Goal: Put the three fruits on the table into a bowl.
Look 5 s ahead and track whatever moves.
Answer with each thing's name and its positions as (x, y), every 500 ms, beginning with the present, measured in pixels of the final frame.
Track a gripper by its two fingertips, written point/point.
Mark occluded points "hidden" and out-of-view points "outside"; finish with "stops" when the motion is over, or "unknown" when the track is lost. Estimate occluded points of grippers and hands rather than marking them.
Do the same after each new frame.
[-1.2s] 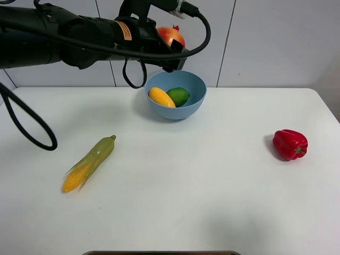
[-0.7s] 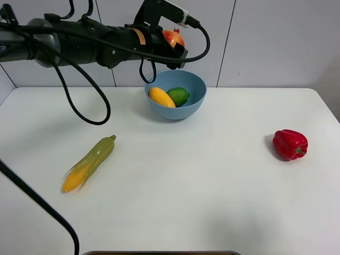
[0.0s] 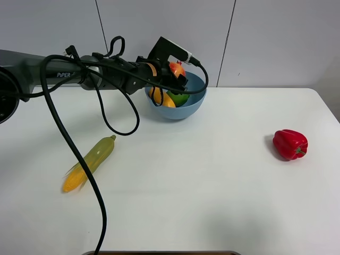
red pomegranate: (176, 71) (178, 75) (183, 85) (187, 99) stops
robot gripper: (185, 79)/(169, 71) (187, 81)/(169, 73) (188, 80)/(167, 70) (182, 61)/(161, 53) outside outside outside outside outside outside outside

